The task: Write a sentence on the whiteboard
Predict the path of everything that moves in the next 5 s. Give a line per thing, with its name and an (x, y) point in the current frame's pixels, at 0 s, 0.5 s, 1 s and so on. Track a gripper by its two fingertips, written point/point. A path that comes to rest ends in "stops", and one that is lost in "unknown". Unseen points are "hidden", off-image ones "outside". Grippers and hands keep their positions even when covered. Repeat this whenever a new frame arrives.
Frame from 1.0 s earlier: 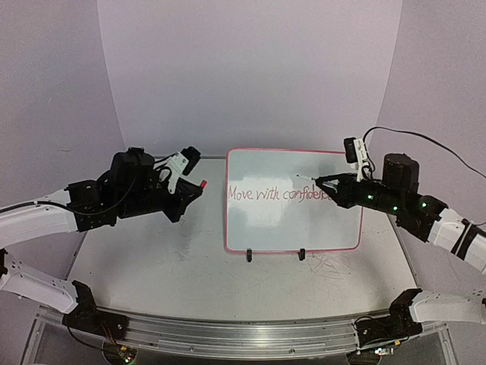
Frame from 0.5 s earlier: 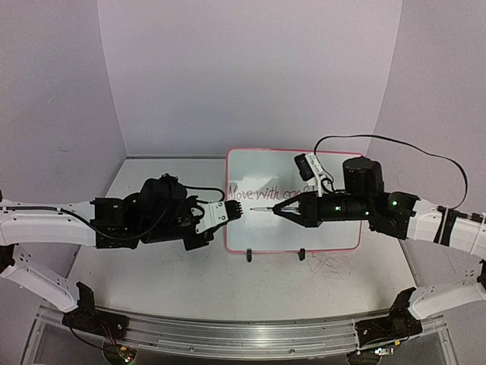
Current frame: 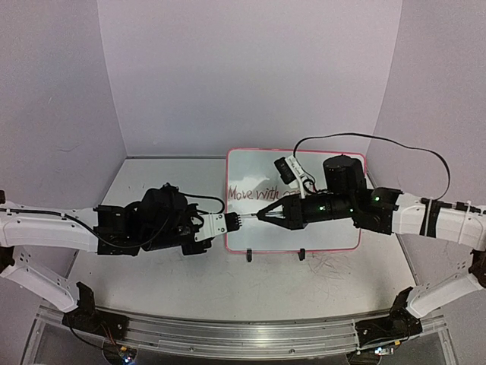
white marker pen: (259, 215) (255, 218) (254, 218) (254, 218) (254, 218) (251, 219) (246, 228) (239, 240) (232, 252) (229, 267) (228, 285)
red marker cap: hidden hidden hidden hidden hidden hidden hidden hidden (213, 257) (211, 265) (208, 279)
left gripper: (226, 224)/(224, 220) (225, 223)/(224, 219) (225, 223)/(223, 220) (225, 224)/(223, 220) (225, 224)/(223, 220) (225, 224)/(224, 220) (221, 222)/(216, 213) (215, 219)/(205, 205) (209, 216)/(194, 196) (197, 195)/(179, 181) (179, 162)/(161, 162)
right gripper: (257, 217)/(257, 213) (254, 221)/(254, 216) (254, 221)/(254, 216) (254, 221)/(254, 216) (254, 221)/(254, 217) (251, 222)/(251, 217) (245, 231)/(245, 226) (238, 243)/(238, 238) (230, 255)/(231, 249) (231, 264)/(235, 258) (235, 272)/(245, 265)

